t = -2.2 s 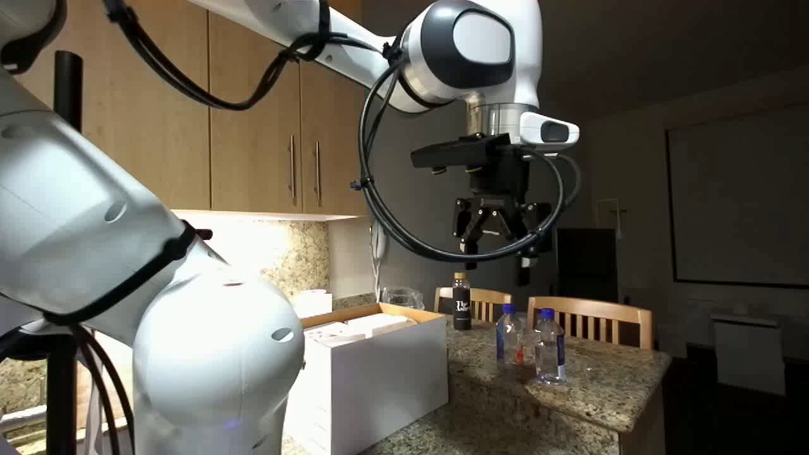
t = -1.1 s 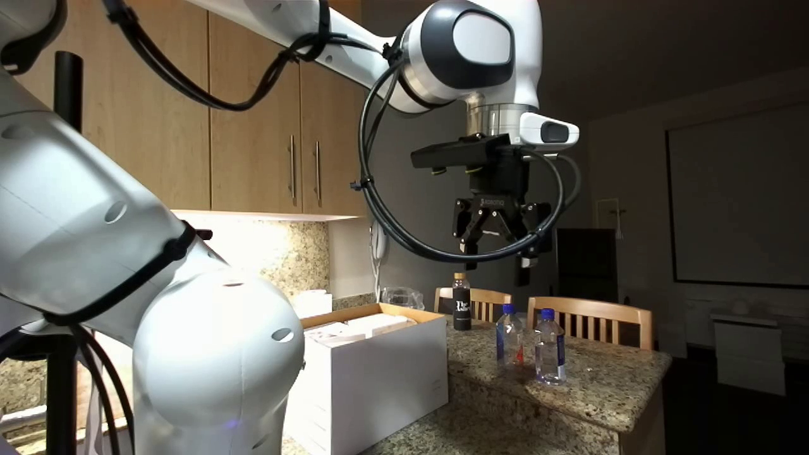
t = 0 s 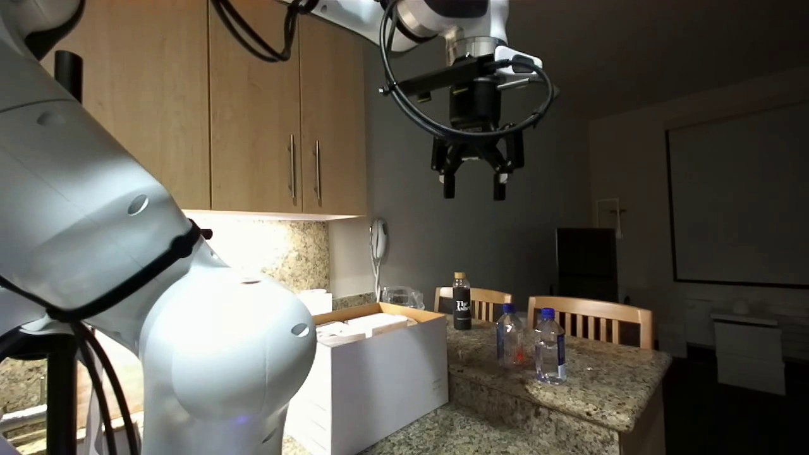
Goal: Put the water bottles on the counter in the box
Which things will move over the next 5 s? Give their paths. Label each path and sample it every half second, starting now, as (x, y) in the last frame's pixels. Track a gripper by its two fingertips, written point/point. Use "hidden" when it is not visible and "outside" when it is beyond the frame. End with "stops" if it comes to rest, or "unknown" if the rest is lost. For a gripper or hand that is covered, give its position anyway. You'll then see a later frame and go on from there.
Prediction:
gripper: (499, 201)/(453, 200) (502, 205)/(456, 204) (490, 231)/(450, 227) (485, 246)/(448, 243) (492, 248)/(456, 245) (515, 255)/(482, 251) (528, 261)/(496, 260) (531, 265)/(498, 263) (548, 276)/(515, 274) (558, 283)/(525, 281) (561, 294)/(529, 290)

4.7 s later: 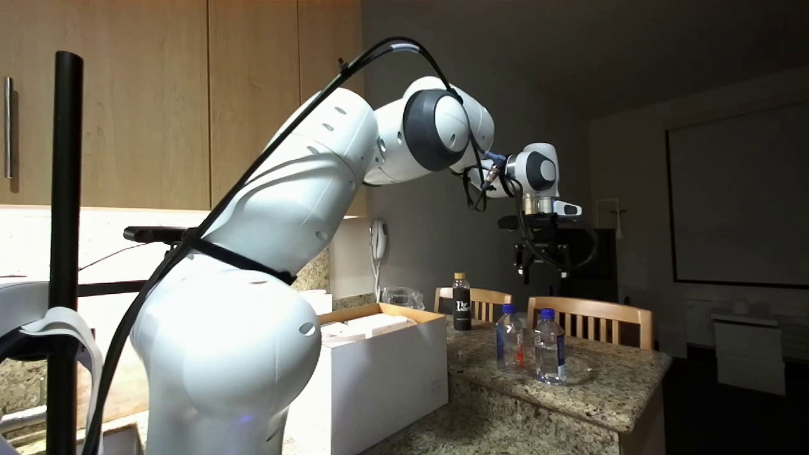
gripper: (562, 287)/(529, 285) (560, 299)/(528, 295) (564, 310)/(532, 306) (569, 318)/(542, 314) (561, 317)/(550, 315) (555, 317)/(553, 317) (561, 316)/(545, 313) (566, 314)/(537, 308) (558, 320)/(538, 316) (554, 320)/(543, 318) (551, 316)/(541, 314)

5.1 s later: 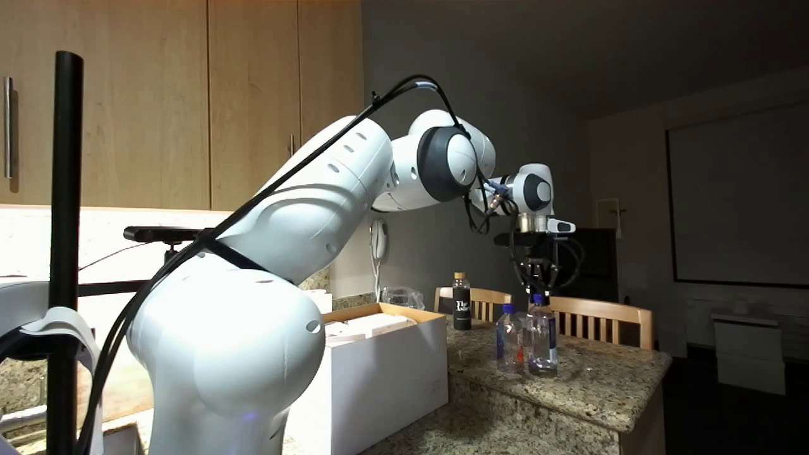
clear water bottle with blue cap: (541, 337) (511, 279) (465, 242) (429, 248) (414, 263) (406, 283) (404, 298) (410, 307) (417, 311) stops
gripper: (547, 306)/(536, 304) (517, 249)/(507, 249) (470, 213)/(460, 214) (435, 221)/(424, 221) (422, 237)/(411, 236) (416, 259)/(405, 258) (413, 277)/(403, 275) (419, 286)/(408, 284) (429, 291)/(418, 290) (433, 292)/(413, 289) (455, 268)/(427, 266)

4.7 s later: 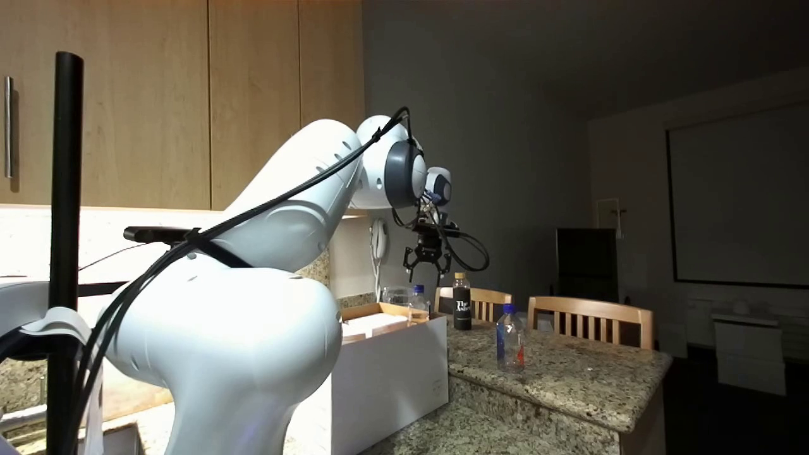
gripper: (437, 286)/(413, 283) (470, 260)/(441, 259) (518, 263)/(488, 263) (525, 294)/(495, 292) (521, 306)/(491, 302) (519, 313)/(493, 309) (510, 313)/(500, 312) (506, 311)/(504, 311) (512, 312)/(499, 310) (518, 310)/(495, 307) (513, 309)/(502, 308)

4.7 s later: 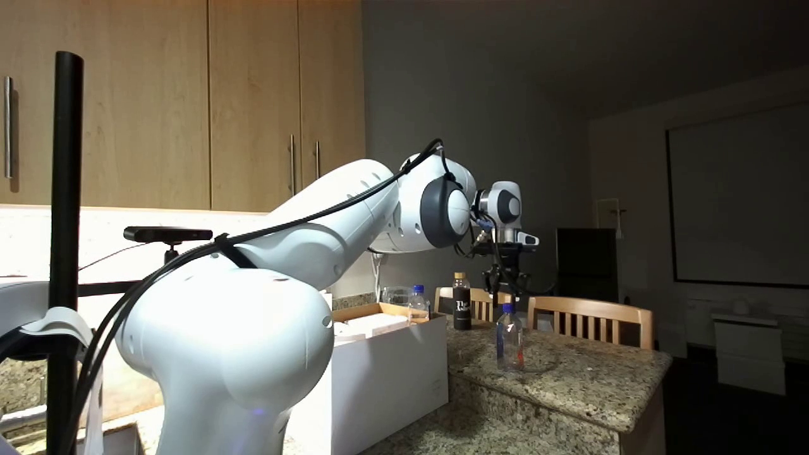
clear water bottle with blue cap: (509, 340) (503, 317) (497, 295) (483, 269) (444, 241) (417, 245) (401, 256) (392, 268) (389, 279) (395, 290) (397, 304)
gripper: (516, 310)/(497, 308) (513, 309)/(503, 308) (512, 294)/(502, 293) (488, 236)/(478, 237) (446, 209)/(436, 210) (421, 213)/(411, 214) (409, 230)/(399, 229) (404, 239)/(393, 238) (400, 250)/(390, 248) (406, 267)/(396, 265) (409, 282)/(399, 280)

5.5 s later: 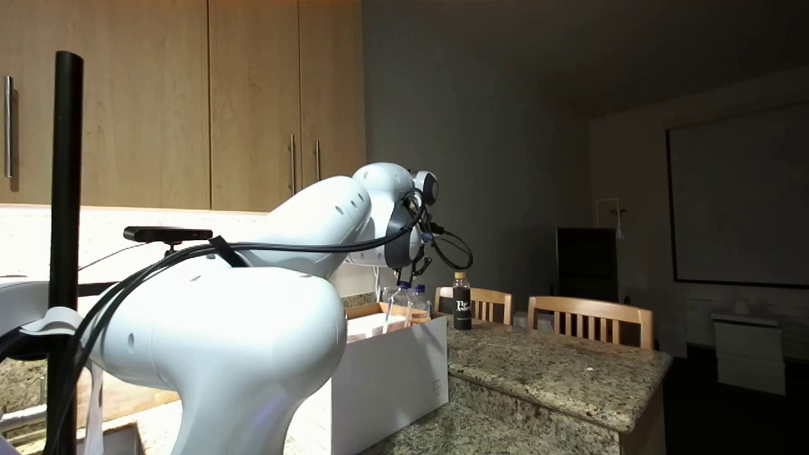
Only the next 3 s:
clear water bottle with blue cap: (398, 311) (399, 311) (393, 315) (372, 320) stops
gripper: (409, 288)/(399, 286) (410, 287)/(400, 286) (416, 281)/(395, 279) (423, 274)/(394, 271) (434, 258)/(405, 257) (466, 232)/(435, 232) (510, 207)/(477, 207)

